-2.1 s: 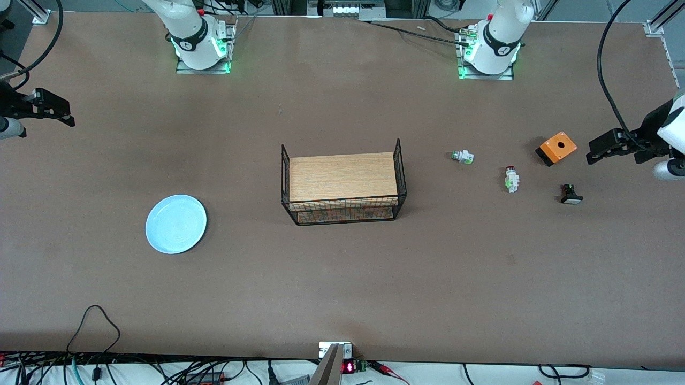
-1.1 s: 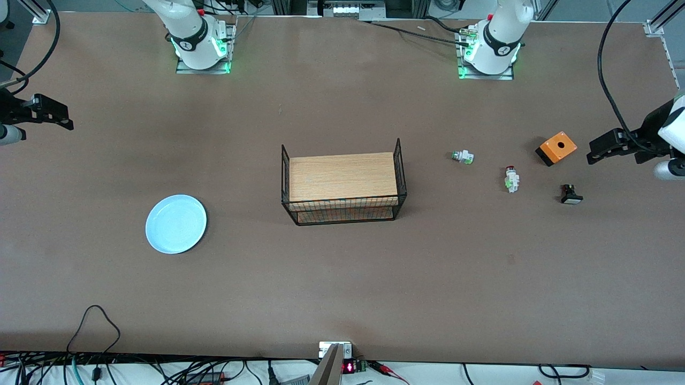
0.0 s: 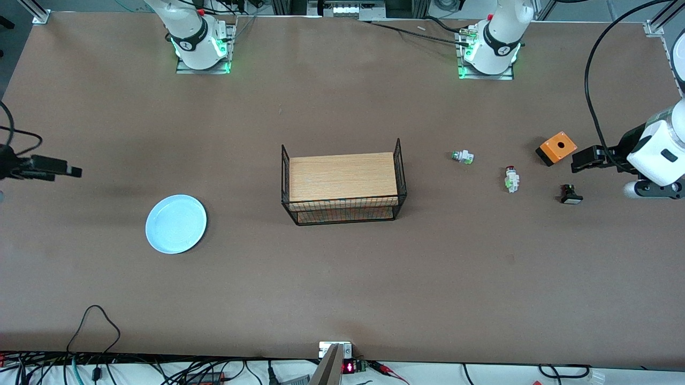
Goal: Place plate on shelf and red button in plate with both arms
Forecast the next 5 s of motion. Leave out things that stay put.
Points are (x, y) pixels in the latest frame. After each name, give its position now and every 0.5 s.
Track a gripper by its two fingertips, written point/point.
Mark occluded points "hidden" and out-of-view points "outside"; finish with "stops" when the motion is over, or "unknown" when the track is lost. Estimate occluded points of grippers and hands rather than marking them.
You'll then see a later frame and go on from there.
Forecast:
light blue plate: (175, 224) (175, 224) (175, 224) (175, 223) (174, 220) (173, 217) (167, 208) (160, 189) (198, 175) (237, 161) (275, 151)
robot's left gripper: (574, 169)/(615, 168) (567, 158)/(607, 157) (561, 158)/(600, 155) (560, 156)/(599, 150) (563, 160)/(601, 154) (565, 163)/(604, 160) (565, 164)/(604, 161) (556, 164)/(592, 161) (530, 172)/(562, 169) (508, 178)/(536, 177) (498, 183)/(525, 182)
robot's right gripper: (55, 177)/(80, 173) (97, 206)/(120, 204) (124, 220)/(143, 220) (134, 230)/(151, 229) (148, 230)/(154, 230) (153, 223)/(154, 223) (141, 206)/(142, 206) (129, 185)/(129, 185) (166, 159)/(166, 159) (202, 148)/(203, 148) (237, 141)/(238, 141)

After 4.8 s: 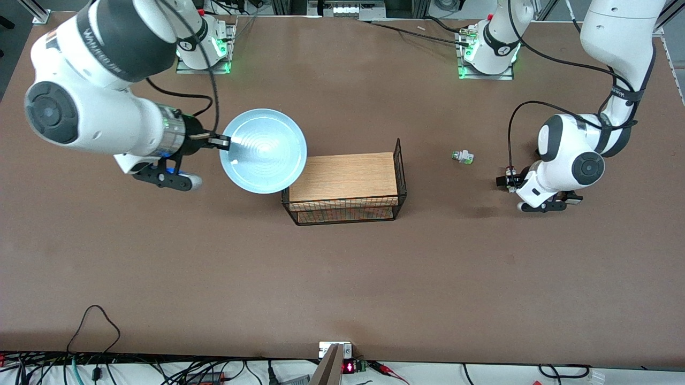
light blue plate: (263, 151) (303, 153) (325, 160) (337, 165) (343, 169) stops
red button with white-green body: (512, 180) (512, 180) (513, 180) (518, 182) (542, 186) (558, 183) (547, 178) (535, 174) (501, 170) (452, 166) (425, 164)
robot's left gripper: (500, 183)/(527, 182) (499, 181)/(524, 181) (503, 179)/(512, 179) (509, 180)/(519, 180) (533, 183)/(545, 183) (545, 179)/(558, 179) (537, 169)/(551, 170) (523, 170)/(536, 171) (491, 165)/(505, 167) (447, 162)/(460, 163) (400, 162)/(412, 162)
robot's right gripper: (224, 142)/(225, 142) (270, 139)/(271, 139) (291, 149)/(292, 149) (306, 153)/(307, 153) (312, 157)/(313, 157) (313, 160)/(315, 160) (308, 165)/(314, 167) (307, 168)/(321, 173) (304, 167)/(330, 176) (285, 166)/(320, 174) (217, 160)/(255, 170)

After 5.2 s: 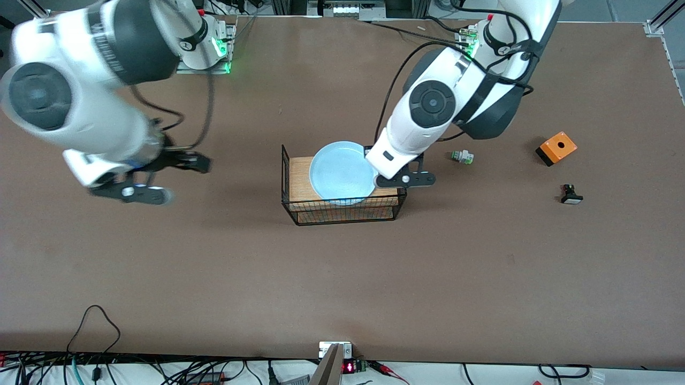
robot's left gripper: (379, 161)/(392, 161) (361, 166)/(373, 166) (350, 168)/(362, 168) (343, 165)/(359, 165) (336, 170)/(370, 170) (425, 182)/(464, 175) (474, 187)/(516, 181) (555, 188)/(599, 184) (592, 170)/(633, 166) (574, 165)/(615, 164) (587, 165)/(629, 164)
robot's right gripper: (162, 163)/(202, 169) (72, 163)/(117, 165) (46, 164)/(92, 164) (31, 162)/(73, 163) (40, 147)/(80, 145) (35, 147)/(76, 146) (33, 148)/(74, 147) (31, 157)/(69, 156) (33, 153)/(73, 152) (44, 152)/(85, 148) (48, 145)/(89, 142)

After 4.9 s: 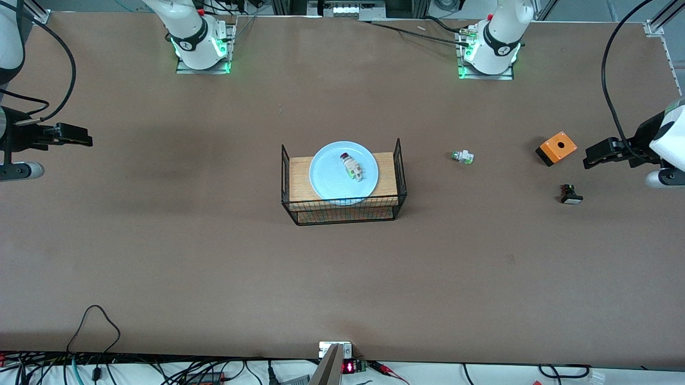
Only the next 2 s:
robot's right gripper: (48, 146)/(89, 142) (51, 142)/(92, 138) (60, 139)/(99, 134) (72, 135)/(111, 130) (77, 129)/(115, 124)

